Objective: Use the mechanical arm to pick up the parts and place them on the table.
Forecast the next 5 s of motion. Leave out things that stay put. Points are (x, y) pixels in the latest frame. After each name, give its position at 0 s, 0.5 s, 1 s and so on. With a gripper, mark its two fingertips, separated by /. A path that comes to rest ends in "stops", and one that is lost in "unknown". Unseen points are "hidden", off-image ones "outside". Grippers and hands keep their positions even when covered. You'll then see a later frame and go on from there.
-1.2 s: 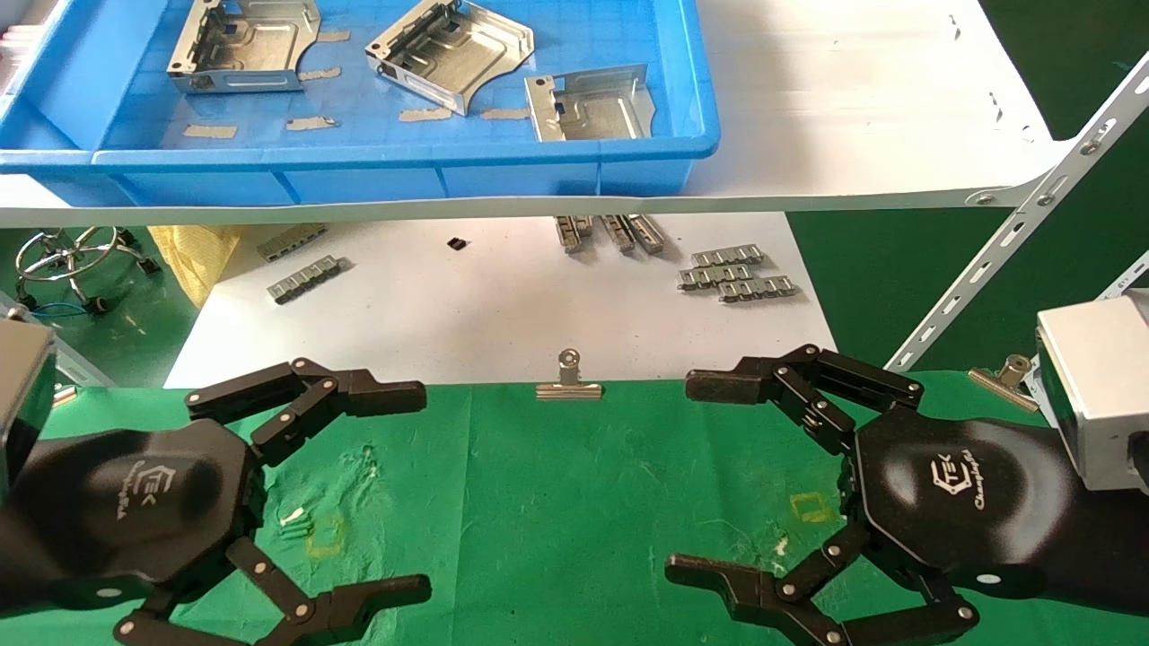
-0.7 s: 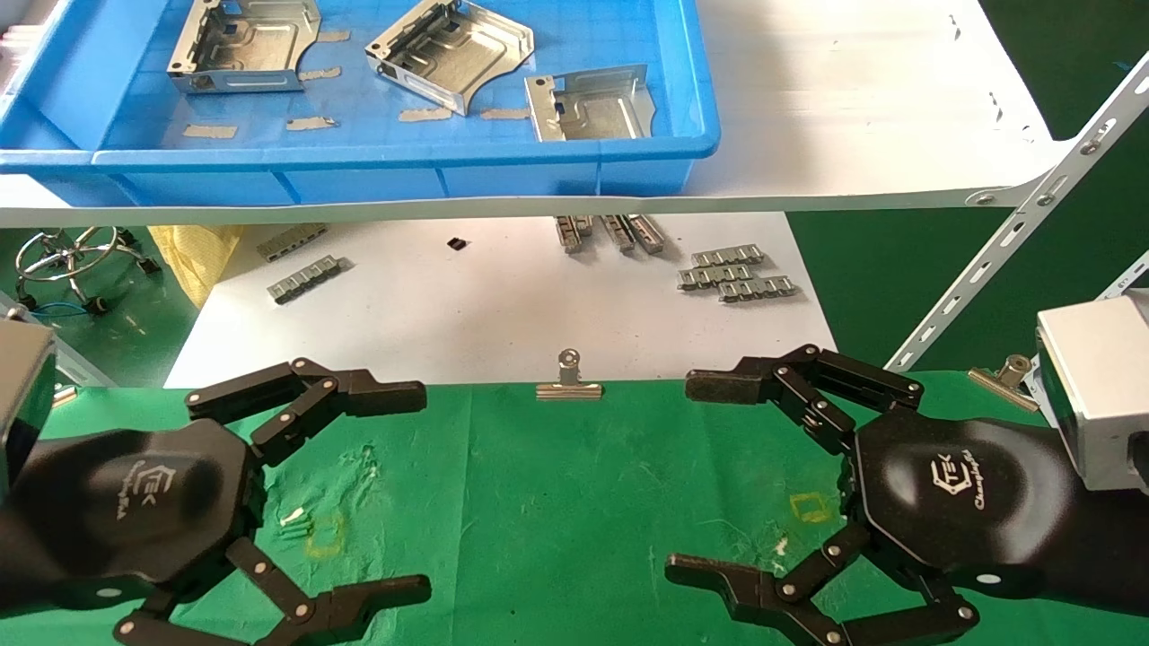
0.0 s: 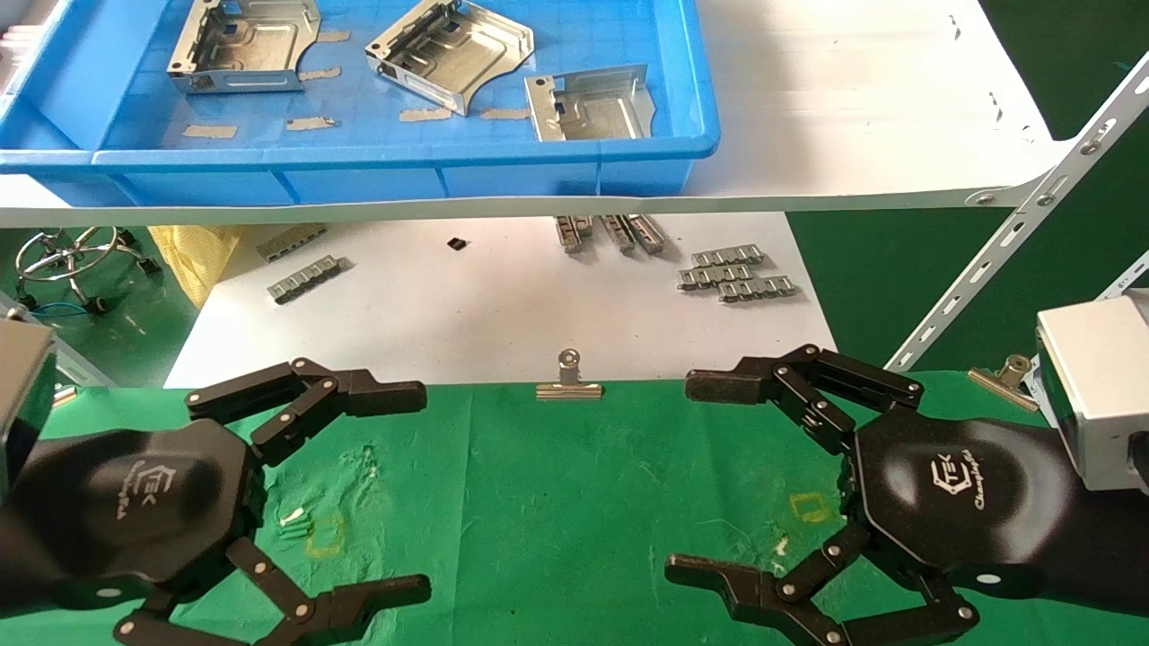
silver metal bracket: (451, 52) (451, 52) (451, 52) (451, 52) (451, 52) (451, 52) (451, 52) (454, 53) (458, 53) (482, 63) (520, 122)
robot's left gripper: (424, 564)/(420, 405) (424, 564)/(420, 405) (424, 564)/(420, 405) (433, 484)/(421, 332) (492, 33)/outside outside (459, 37)/outside (445, 32)/outside (431, 15)/(411, 1) outside (493, 12)/outside
robot's right gripper: (679, 572)/(685, 387) (676, 566)/(682, 391) (660, 537)/(667, 409) (648, 494)/(651, 441) (646, 473)/(647, 460) (646, 471)/(647, 462) (646, 471)/(647, 462) (646, 471)/(647, 462) (646, 471)/(647, 462) (646, 475)/(647, 458) (649, 502)/(653, 435)

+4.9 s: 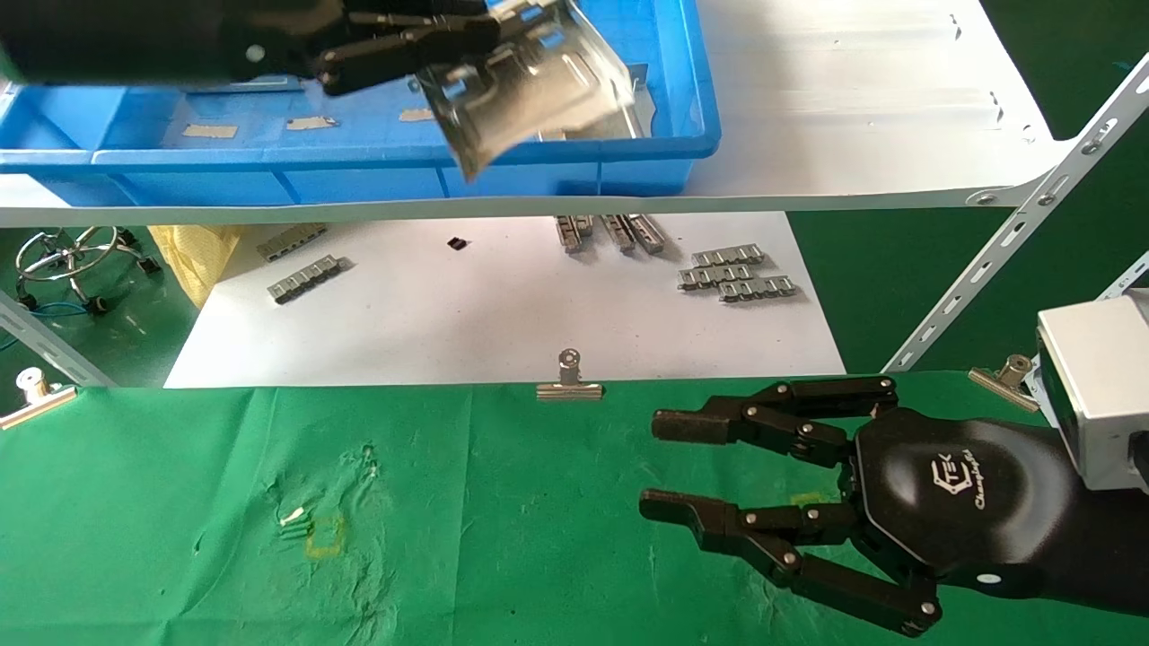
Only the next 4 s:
silver metal bracket: (522, 81) (508, 287) (382, 507) (318, 553) (325, 538) stops
robot's left gripper: (493, 4)/outside (465, 193)/(463, 173) (384, 457)/(387, 442) (333, 490)/(336, 477) (330, 479)/(332, 463) (343, 441)/(340, 404) (346, 447)/(335, 377) (379, 459)/(365, 369) (406, 469)/(392, 368)
robot's right gripper: (648, 494)/(651, 441) (660, 538)/(667, 408) (675, 566)/(682, 390) stops

